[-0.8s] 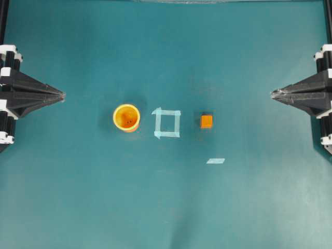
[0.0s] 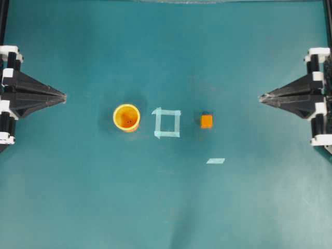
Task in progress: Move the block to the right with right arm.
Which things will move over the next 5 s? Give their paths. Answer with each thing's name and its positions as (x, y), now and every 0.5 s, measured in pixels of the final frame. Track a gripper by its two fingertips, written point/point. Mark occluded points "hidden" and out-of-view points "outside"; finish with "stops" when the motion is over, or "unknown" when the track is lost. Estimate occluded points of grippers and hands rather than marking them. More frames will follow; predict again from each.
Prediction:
orange block: (206, 121) (206, 121) (206, 121) (206, 121) (206, 122) (209, 119) (216, 113) (239, 107) (268, 101) (305, 101) (324, 104)
right gripper: (260, 97)/(260, 101) (227, 90)/(226, 108) (208, 103)/(208, 121) (205, 110)/(205, 129) (203, 114)/(202, 131) (205, 112)/(204, 127) (212, 105)/(211, 122) (234, 98)/(233, 116) (263, 92)/(262, 111) (300, 92)/(299, 111) outside

